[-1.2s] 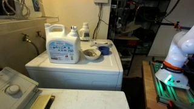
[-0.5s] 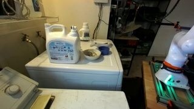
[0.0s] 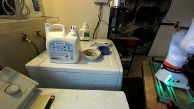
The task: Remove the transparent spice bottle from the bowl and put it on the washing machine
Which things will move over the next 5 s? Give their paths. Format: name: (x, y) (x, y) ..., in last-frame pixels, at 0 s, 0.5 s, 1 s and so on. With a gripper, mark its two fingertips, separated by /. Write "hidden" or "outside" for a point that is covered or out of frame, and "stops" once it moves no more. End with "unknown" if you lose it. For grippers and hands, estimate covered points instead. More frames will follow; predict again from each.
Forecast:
gripper: (116, 33)/(114, 34) (107, 42)/(104, 45) (106, 43)/(100, 45) (101, 47)/(92, 48) (100, 48)/(91, 50) (99, 51)/(91, 53) (98, 53)/(90, 55) (97, 54)/(89, 56) (97, 55)/(89, 56) (98, 56)/(91, 57) (97, 56)/(92, 58)

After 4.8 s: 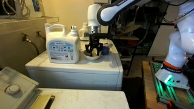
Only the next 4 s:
transparent spice bottle: (92, 54) (92, 54) (92, 45) (96, 44) (106, 47) (111, 52) (109, 56) (109, 57) (108, 57)
gripper: (98, 56)/(91, 57) (97, 56)/(91, 57) (97, 45)/(92, 44) (102, 42)/(96, 40) (113, 43)/(107, 43) (117, 49)/(112, 49) (114, 51)/(109, 52) (113, 53)/(107, 54) (113, 48)/(103, 49)

